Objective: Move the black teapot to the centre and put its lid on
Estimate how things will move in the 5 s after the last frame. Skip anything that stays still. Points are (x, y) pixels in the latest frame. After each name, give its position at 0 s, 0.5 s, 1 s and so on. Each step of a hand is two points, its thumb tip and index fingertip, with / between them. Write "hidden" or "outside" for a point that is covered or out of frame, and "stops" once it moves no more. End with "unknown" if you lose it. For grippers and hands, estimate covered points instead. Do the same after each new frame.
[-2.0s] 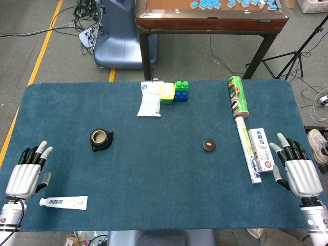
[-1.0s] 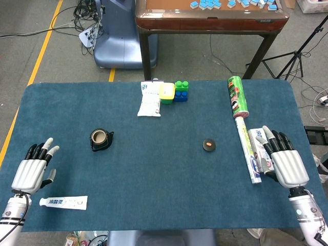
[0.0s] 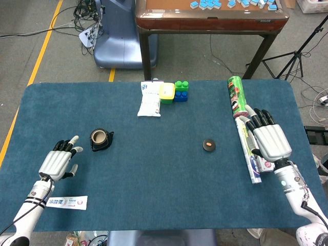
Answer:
black teapot: (101, 140) (101, 140) (101, 140) (101, 140) (101, 140) (101, 140) (101, 140) (101, 140) (101, 140) (103, 141) (106, 145)
left robot hand: (76, 165)/(82, 149) (89, 158)/(95, 140) (99, 157)/(105, 141) (102, 157)/(107, 140) (102, 156)/(105, 139) (98, 155)/(98, 140) (98, 158)/(100, 144) (102, 158)/(104, 145) (108, 155)/(109, 143) (107, 149)/(106, 140) (104, 143)/(103, 135)
right robot hand: (249, 138)/(241, 117) (248, 128)/(240, 107) (248, 124)/(239, 104) (248, 122)/(239, 103) (249, 122)/(240, 103) (248, 124)/(237, 104) (247, 126)/(235, 106) (248, 126)/(237, 106) (250, 125)/(239, 105) stops

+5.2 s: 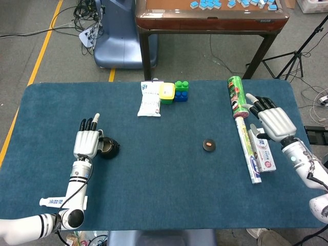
black teapot: (108, 147) (114, 148) (123, 148) (143, 149) (156, 152) (157, 154) (157, 156) (156, 157) stops
left robot hand: (101, 140)/(101, 132) (109, 140)/(110, 131) (120, 140)/(122, 131) (140, 140)/(143, 131) (155, 143)/(159, 134) (159, 148)/(162, 140) (160, 152)/(161, 145) (156, 156)/(156, 149) (151, 158)/(152, 151) (144, 160)/(147, 153) (131, 162)/(136, 149)
right robot hand: (252, 125)/(242, 105) (253, 124)/(244, 105) (255, 123)/(247, 103) (264, 121)/(255, 101) (272, 121)/(264, 100) (275, 124)/(267, 103) (275, 125)/(267, 104) (274, 126)/(266, 105) (273, 128)/(264, 107) (271, 130)/(263, 108) (268, 131)/(260, 109)

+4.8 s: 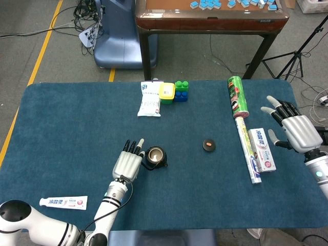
left robot hand: (140, 161)/(143, 153) (116, 161)/(121, 142) (80, 151)/(83, 132) (56, 153)/(57, 135) (52, 161)/(54, 144) (50, 164)/(52, 147) (49, 163)/(52, 147) (49, 163)/(51, 147) (48, 163)/(50, 147) stops
right robot hand: (270, 130)/(261, 108) (264, 133)/(255, 112) (251, 142)/(242, 121) (239, 149)/(230, 129) (237, 151)/(229, 131) (232, 151)/(224, 131) (224, 151)/(216, 130) (218, 151)/(210, 132) (213, 152)/(206, 134) (211, 152)/(205, 136) (210, 151)/(205, 137)

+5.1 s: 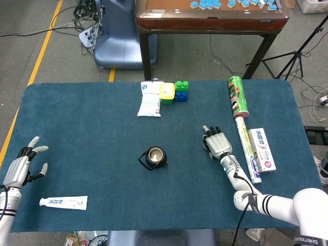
round black teapot lid: (209, 145) (209, 145) (209, 145) (201, 143) (182, 145) (163, 151) (156, 152) stops
left robot hand: (46, 164)/(48, 148) (46, 164)/(48, 149) (46, 164)/(48, 149) (47, 164)/(48, 149) (46, 165)/(47, 149) (43, 166)/(44, 149) stops
right robot hand: (210, 151)/(204, 137) (210, 151)/(204, 138) (209, 150)/(204, 137) (202, 150)/(196, 136) (183, 151)/(176, 138) (164, 156)/(157, 145) (156, 157)/(149, 146) (154, 157)/(147, 146) (155, 157)/(148, 145) (155, 158)/(146, 144) (156, 158)/(145, 142)

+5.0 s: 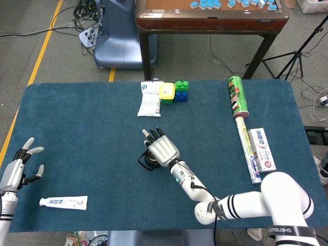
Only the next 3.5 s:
left robot hand: (42, 165)/(43, 149) (44, 165)/(45, 149) (45, 165)/(46, 149) (45, 165)/(46, 149) (45, 165)/(46, 148) (44, 161)/(46, 144) (46, 154)/(49, 136) (51, 150)/(54, 131)
right robot hand: (156, 158)/(145, 142) (160, 164)/(149, 149) (166, 170)/(155, 155) (168, 172)/(158, 157) (168, 172)/(157, 157) (182, 162)/(171, 144) (220, 152)/(212, 132) (244, 160)/(238, 139)

